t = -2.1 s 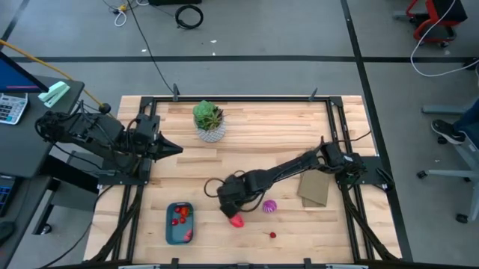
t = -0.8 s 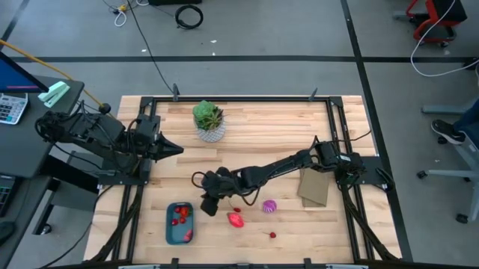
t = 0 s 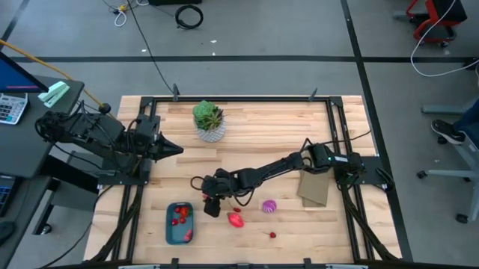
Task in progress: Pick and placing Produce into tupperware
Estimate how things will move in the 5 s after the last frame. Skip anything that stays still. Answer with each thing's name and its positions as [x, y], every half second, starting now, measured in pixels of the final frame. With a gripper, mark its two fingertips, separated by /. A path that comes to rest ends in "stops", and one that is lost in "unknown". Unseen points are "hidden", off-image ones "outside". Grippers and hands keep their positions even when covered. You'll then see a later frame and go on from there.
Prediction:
small pink radish: [207, 197] [207, 197] [199, 196] [192, 196] [191, 208] [191, 211] [189, 212] [188, 210] stops
robot's right gripper: [203, 201]/[207, 191] [204, 200]/[208, 190] [205, 197]/[207, 193] [193, 195]/[195, 192] [187, 211]/[187, 206] [188, 214]/[188, 209] [187, 215]/[187, 210] [184, 214]/[183, 206] [190, 213]/[191, 203] [234, 229]/[238, 218] [232, 223]/[238, 210]

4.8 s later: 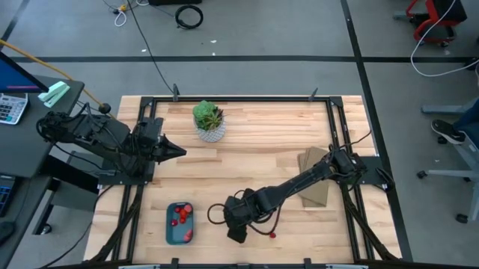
robot's left gripper: [186, 152]/[186, 153] [186, 153]/[186, 153] [186, 153]/[186, 154] [186, 153]/[186, 154] [186, 153]/[186, 154] [187, 153]/[187, 154] [187, 153]/[187, 154] [163, 183]/[163, 184] [146, 224]/[146, 224] [158, 240]/[158, 240] [175, 232]/[175, 232]
robot's right gripper: [234, 226]/[239, 213] [231, 225]/[236, 212] [232, 225]/[239, 212] [233, 224]/[238, 214] [222, 226]/[227, 216] [186, 217]/[187, 204] [183, 214]/[183, 202] [184, 216]/[184, 205] [184, 218]/[184, 206] stops

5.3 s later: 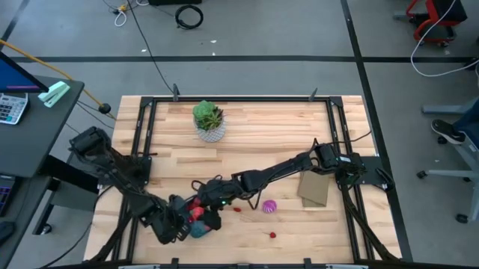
teal tupperware container: [195, 217] [201, 214] [207, 211] stops
small pink radish: [198, 201] [205, 199] [212, 197] stops
large red strawberry: [197, 213] [202, 216] [208, 219] stops
robot's left gripper: [184, 224]/[184, 224] [191, 216]/[192, 216] [191, 215]/[191, 215] [192, 208]/[192, 209] [197, 207]/[197, 208] [201, 204]/[201, 205] stops
robot's right gripper: [197, 220]/[198, 210] [205, 223]/[206, 210] [211, 209]/[214, 197] [228, 213]/[232, 201] [234, 208]/[238, 197] [229, 213]/[234, 203] [236, 211]/[241, 201] [235, 208]/[237, 204] [230, 204]/[231, 203] [230, 210]/[233, 205] [230, 215]/[234, 206]

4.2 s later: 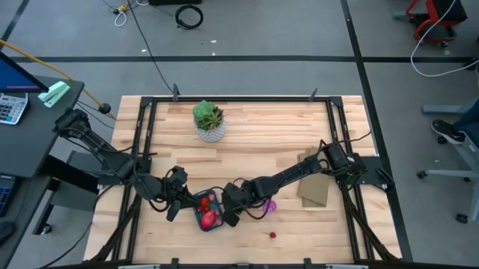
robot's left gripper: [201, 204]/[201, 205] [201, 204]/[201, 205] [201, 204]/[201, 205] [202, 203]/[202, 204] [203, 200]/[203, 201] [203, 200]/[203, 201] [203, 200]/[203, 201] [205, 194]/[205, 194] [207, 191]/[207, 191] stops
robot's right gripper: [231, 208]/[232, 207] [229, 212]/[234, 204] [230, 212]/[234, 203] [231, 211]/[235, 203] [232, 211]/[235, 205] [233, 208]/[234, 207] [225, 194]/[225, 194] [205, 202]/[206, 202] [208, 204]/[210, 201] [225, 210]/[229, 205] [266, 208]/[272, 203]

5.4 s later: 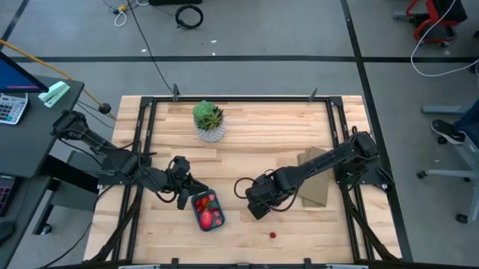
robot's right gripper: [264, 209]/[274, 202] [270, 211]/[282, 203] [267, 211]/[278, 203] [266, 210]/[277, 204] [264, 209]/[273, 203] [258, 211]/[267, 206] [238, 213]/[245, 207] [250, 219]/[256, 208] [251, 223]/[257, 210] [262, 227]/[267, 213] [257, 229]/[262, 215]

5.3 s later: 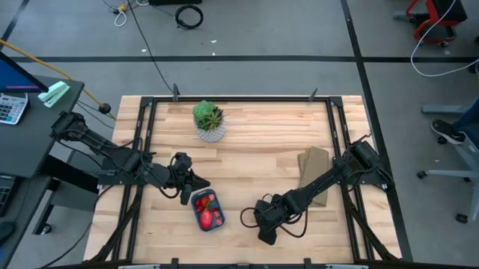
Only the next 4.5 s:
purple striped onion: hidden hidden hidden [232, 201] [209, 195] [202, 203] hidden hidden [216, 216] [216, 216]
robot's left gripper: [210, 184]/[210, 184] [210, 184]/[210, 184] [210, 184]/[210, 184] [210, 184]/[210, 184] [208, 190]/[208, 190] [198, 190]/[198, 190] [188, 184]/[188, 185] stops
robot's right gripper: [263, 233]/[269, 219] [265, 230]/[271, 217] [261, 227]/[266, 219] [221, 206]/[227, 199] [190, 211]/[195, 202] [209, 202]/[216, 193] [206, 212]/[212, 203] [207, 215]/[214, 203] [238, 233]/[245, 220] [261, 255]/[261, 239]

